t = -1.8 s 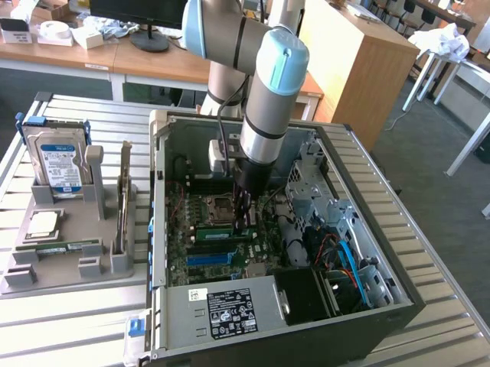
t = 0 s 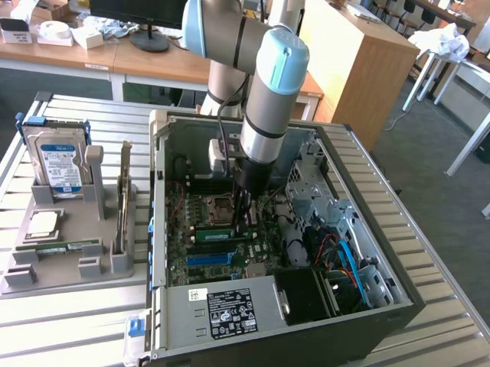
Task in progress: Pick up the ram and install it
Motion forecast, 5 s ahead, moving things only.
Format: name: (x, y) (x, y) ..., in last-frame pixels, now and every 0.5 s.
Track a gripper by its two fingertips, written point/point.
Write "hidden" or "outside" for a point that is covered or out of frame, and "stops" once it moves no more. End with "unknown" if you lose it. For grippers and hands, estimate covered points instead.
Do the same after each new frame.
black robot gripper: (236, 238)/(239, 227) (237, 232)/(240, 222) (238, 227)/(241, 217) (239, 221)/(243, 211) (241, 215)/(244, 206) (242, 207)/(245, 199) (244, 200)/(248, 192) (247, 192)/(250, 184) (249, 184)/(252, 177) stops

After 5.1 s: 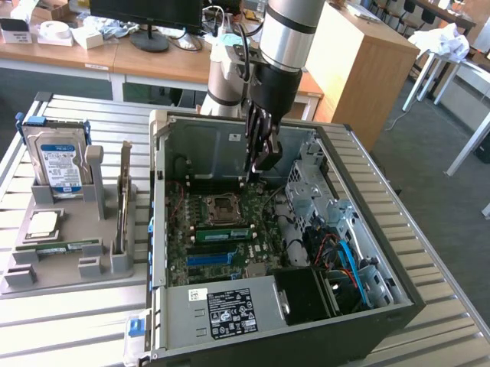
black robot gripper: (250, 183)/(253, 176) (251, 181)/(253, 177) (251, 180)/(253, 178) (251, 180)/(253, 178) (252, 180)/(253, 178) (256, 182)/(258, 179) (261, 183)/(263, 180) stops

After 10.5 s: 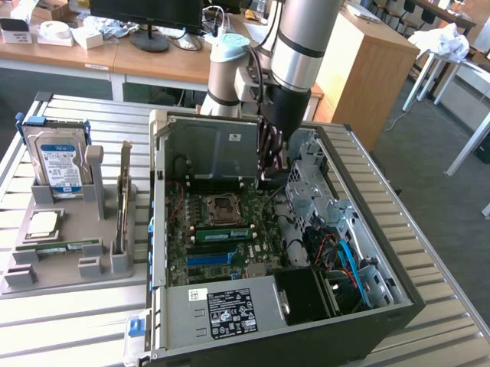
black robot gripper: (260, 192)/(261, 190) (259, 193)/(261, 191) (259, 194)/(260, 192) (259, 196)/(260, 194) (258, 198)/(260, 196) (258, 201)/(259, 198) (257, 203)/(259, 201) (257, 205)/(258, 203) (256, 208)/(258, 205) (256, 210)/(257, 208) (256, 212)/(257, 210)

